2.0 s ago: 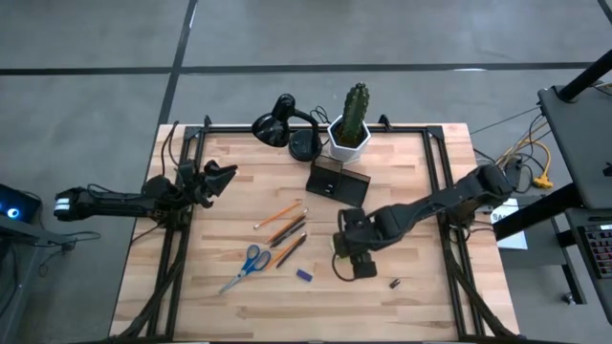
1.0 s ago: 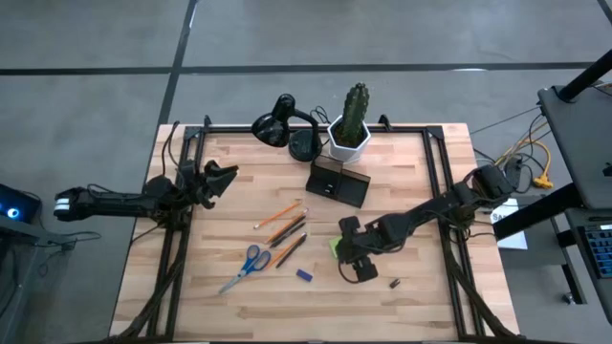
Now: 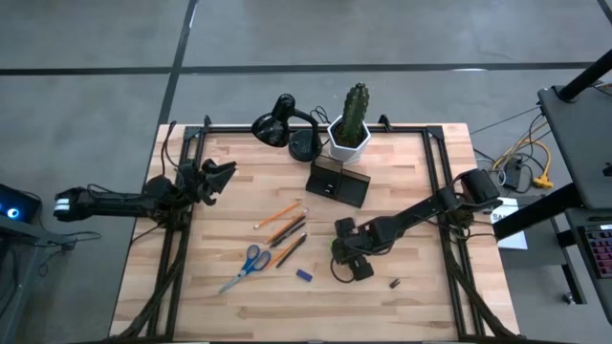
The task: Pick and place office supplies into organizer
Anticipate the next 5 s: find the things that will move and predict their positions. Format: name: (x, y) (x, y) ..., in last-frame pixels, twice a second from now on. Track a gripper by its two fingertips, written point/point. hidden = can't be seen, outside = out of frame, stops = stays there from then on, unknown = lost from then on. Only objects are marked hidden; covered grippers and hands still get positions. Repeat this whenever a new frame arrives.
green sticky note pad: (344, 247) (344, 247) hidden hidden hidden (349, 198) hidden hidden hidden hidden hidden
robot's right gripper: (343, 260)/(339, 248) (344, 259)/(341, 249) (342, 251)/(342, 251) (340, 249)/(340, 249) (338, 236)/(338, 236) (343, 208)/(343, 208) (344, 196)/(344, 196) stops

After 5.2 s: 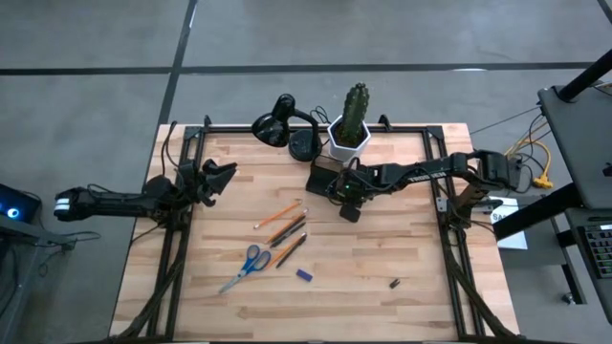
robot's right gripper: (344, 197)/(344, 197) (342, 199)/(345, 194) (335, 195)/(338, 189) (331, 231)/(330, 223) (388, 268)/(383, 255) (396, 293)/(390, 280) (398, 288)/(394, 277) (397, 288)/(392, 278) (398, 287)/(394, 277) (397, 287)/(394, 280) (397, 286)/(397, 285)

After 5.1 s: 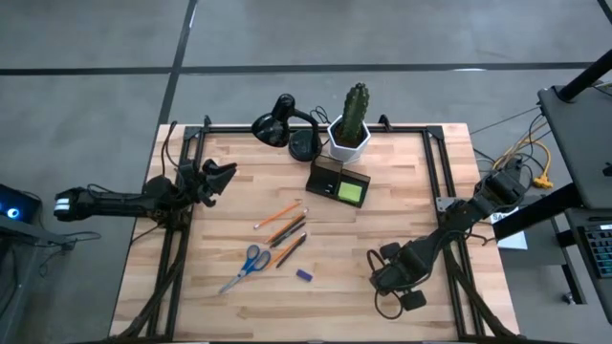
robot's right gripper: (397, 286)/(397, 285) (394, 288)/(394, 288) (370, 273)/(370, 273) (345, 248)/(345, 248) (325, 211)/(325, 211) (322, 189)/(322, 189) (324, 182)/(324, 182) (318, 178)/(318, 178) (321, 184)/(321, 184) stops

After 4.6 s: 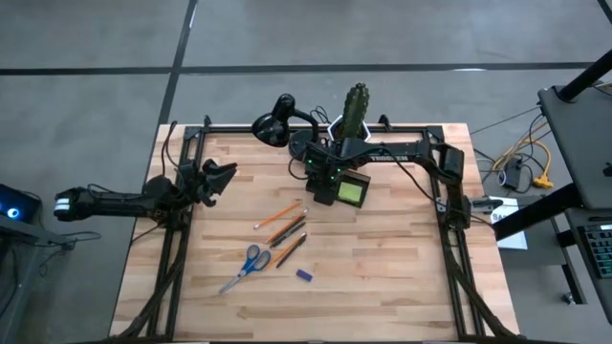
robot's right gripper: (321, 185)/(321, 185) (320, 185)/(320, 185) (320, 186)/(321, 184) (317, 184)/(319, 180) (302, 190)/(305, 182) (296, 231)/(299, 218) (294, 271)/(294, 257) (293, 270)/(299, 259) (293, 280)/(298, 268) (297, 283)/(302, 271) (302, 282)/(306, 270)

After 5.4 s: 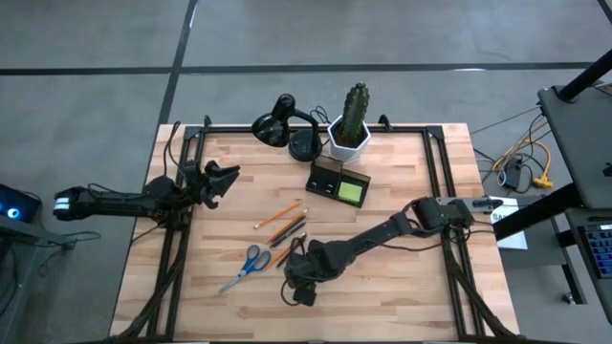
robot's right gripper: (300, 283)/(304, 271) (302, 283)/(306, 271) (305, 282)/(306, 276) (306, 283)/(307, 280) (308, 285)/(308, 281) (312, 278)/(313, 274) (310, 264)/(312, 260) (314, 236)/(315, 232) (318, 201)/(319, 198) (317, 180)/(319, 177) (318, 182)/(319, 179)

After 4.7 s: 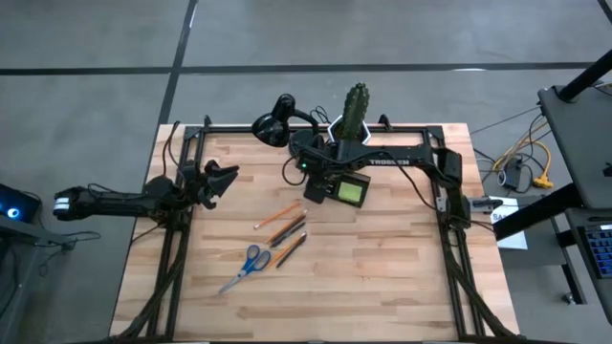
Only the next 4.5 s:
robot's left gripper: (237, 168)/(236, 173) (237, 168)/(236, 173) (236, 168)/(235, 172) (235, 168)/(234, 172) (235, 168)/(234, 172) (235, 168)/(234, 172) (235, 167)/(233, 171) (233, 167)/(232, 171) (227, 157)/(226, 160) (229, 152)/(228, 155)
robot's right gripper: (315, 178)/(316, 175) (320, 184)/(322, 181) (316, 179)/(317, 176) (316, 179)/(318, 176) (316, 181)/(319, 175) (315, 175)/(318, 169) (308, 158)/(310, 153) (353, 160)/(353, 157) (383, 168)/(383, 165) (395, 162)/(395, 159)

